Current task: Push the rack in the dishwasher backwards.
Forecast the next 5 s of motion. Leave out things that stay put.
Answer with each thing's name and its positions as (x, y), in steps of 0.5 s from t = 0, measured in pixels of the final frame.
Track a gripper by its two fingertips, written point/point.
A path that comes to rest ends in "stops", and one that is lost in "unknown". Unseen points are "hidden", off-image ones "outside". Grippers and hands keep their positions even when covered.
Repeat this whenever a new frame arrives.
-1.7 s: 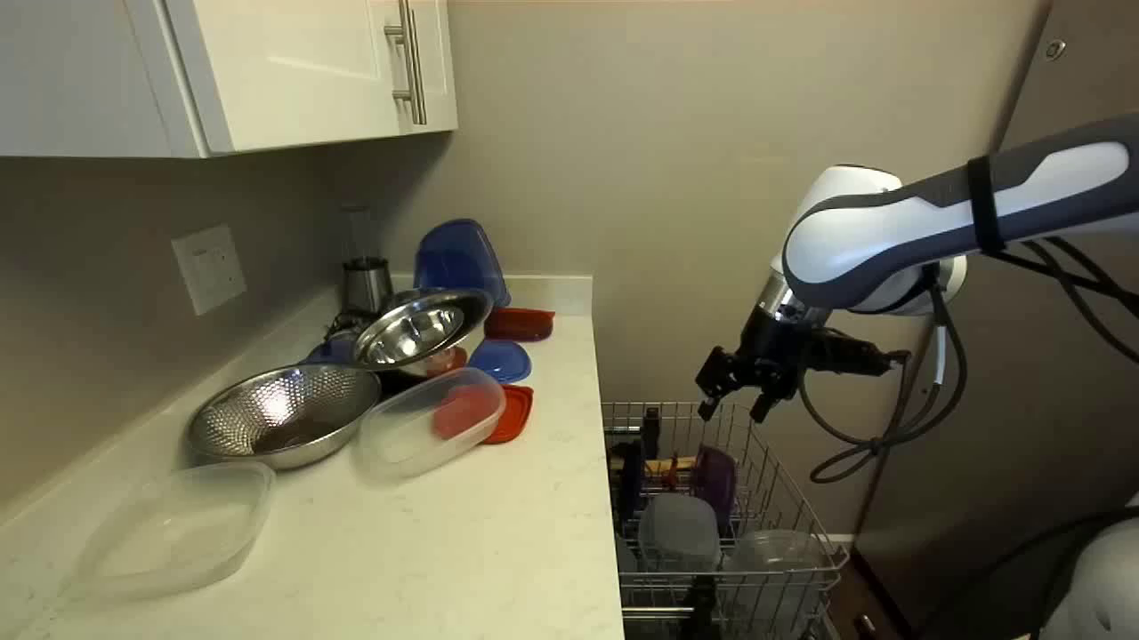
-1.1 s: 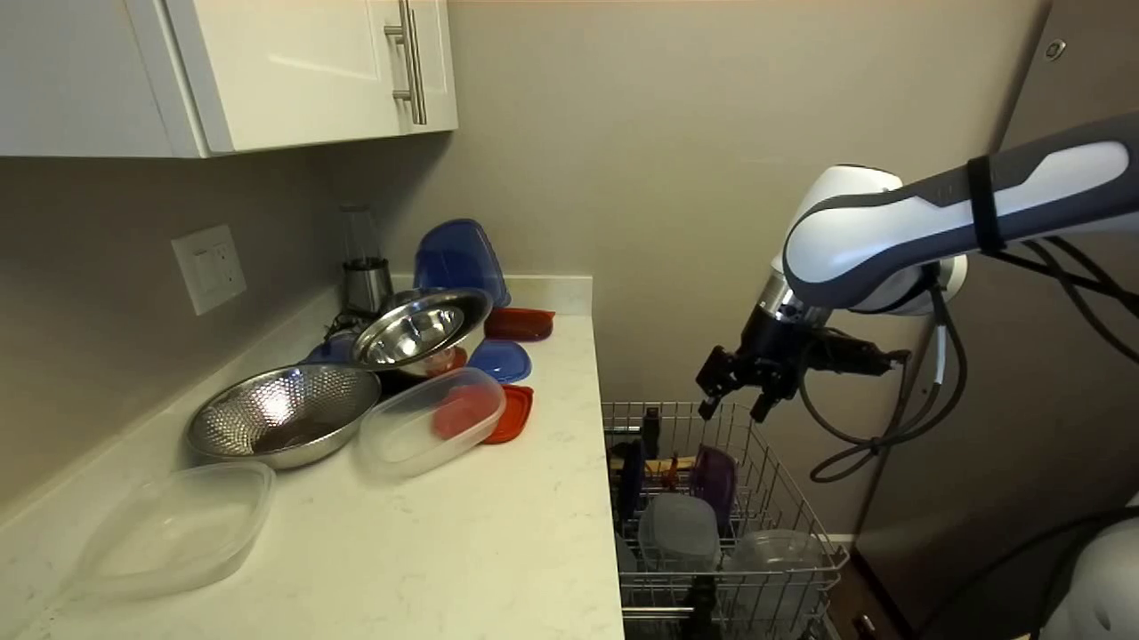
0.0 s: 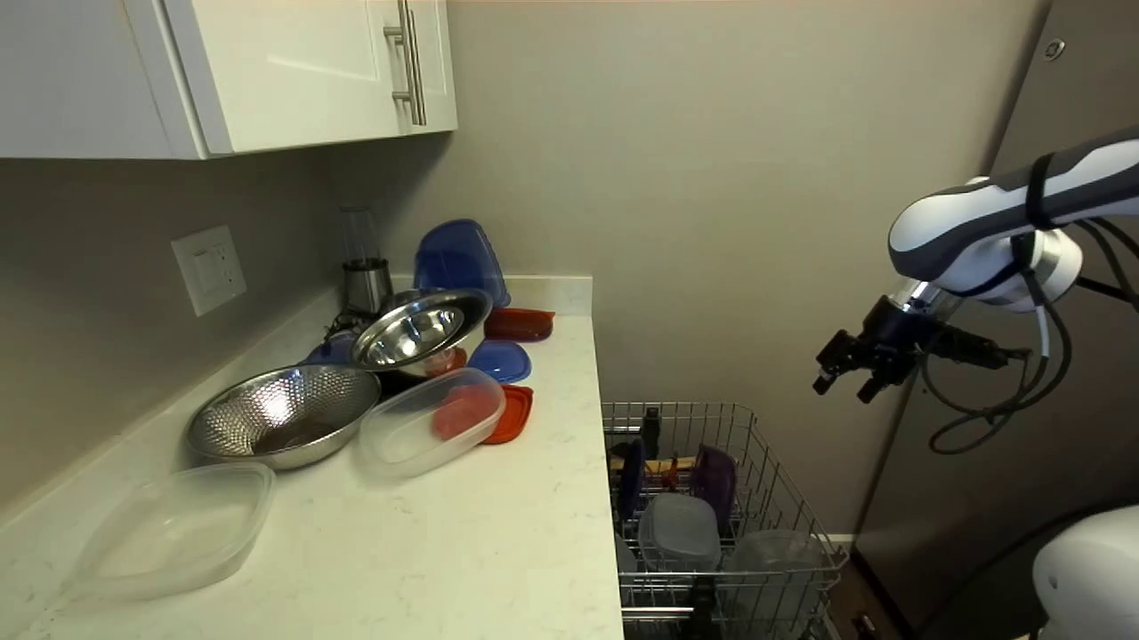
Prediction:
gripper: (859, 401)/(817, 393) (907, 402)/(868, 394) (888, 428)/(849, 422) (886, 452)/(847, 447) (887, 455)/(848, 448) (885, 454)/(846, 448) (878, 455)/(839, 448) (852, 461)/(814, 454) (838, 468)/(801, 463) (817, 472)/(782, 468) (810, 466)/(776, 464)

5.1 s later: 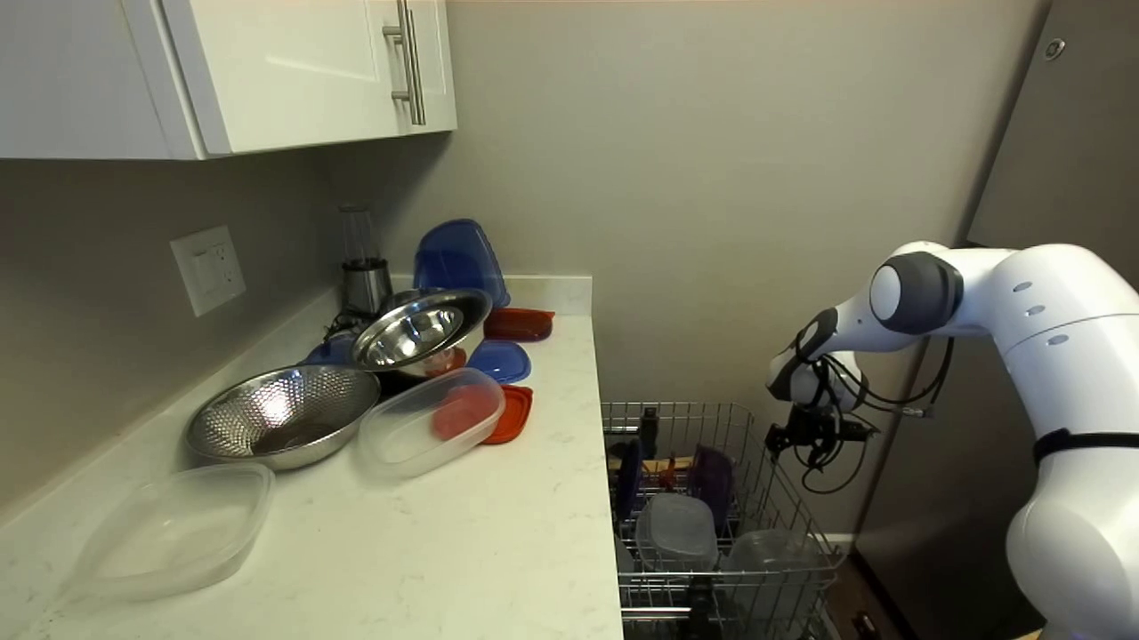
grey wire dishwasher rack: (703, 523) (699, 523) (672, 523) (614, 523) (565, 523) (550, 523) stops
gripper: (809, 466)/(774, 464) (806, 465)/(771, 463) (783, 463)/(749, 463) (728, 464)/(693, 465) (682, 463)/(647, 467) (684, 457)/(649, 459) (699, 454)/(664, 455) (683, 460)/(648, 461) (644, 459)/(609, 461) (656, 456)/(621, 455) (703, 436)/(667, 433)

